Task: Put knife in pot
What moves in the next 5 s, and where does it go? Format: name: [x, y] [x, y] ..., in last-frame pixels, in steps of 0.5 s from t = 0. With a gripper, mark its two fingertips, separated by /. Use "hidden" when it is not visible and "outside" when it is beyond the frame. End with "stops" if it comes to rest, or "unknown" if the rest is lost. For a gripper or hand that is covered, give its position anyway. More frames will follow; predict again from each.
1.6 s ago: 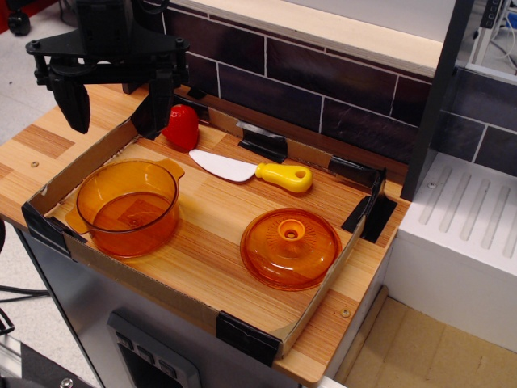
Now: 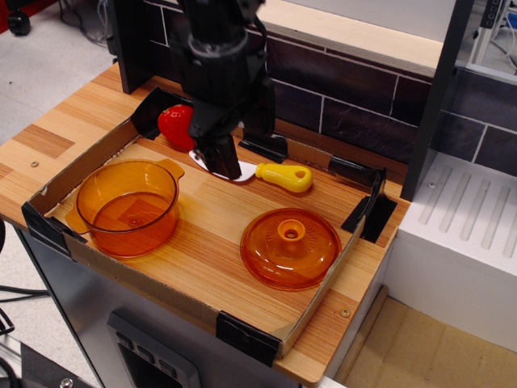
toy knife with yellow handle and white blade: [251, 171] [251, 171] [251, 171] [250, 168] [242, 154] [214, 106] [133, 115] [75, 157] [81, 179] [110, 194] [119, 192]
black robot gripper: [233, 178]/[262, 136] [248, 185]/[271, 150] [264, 192]/[281, 164] [275, 193]/[288, 171] [271, 175]/[284, 154] [247, 124]/[262, 104] [163, 134]/[183, 112] [104, 181]/[128, 156] [99, 198]/[130, 170] [106, 190]/[152, 159] [115, 162]/[163, 132]

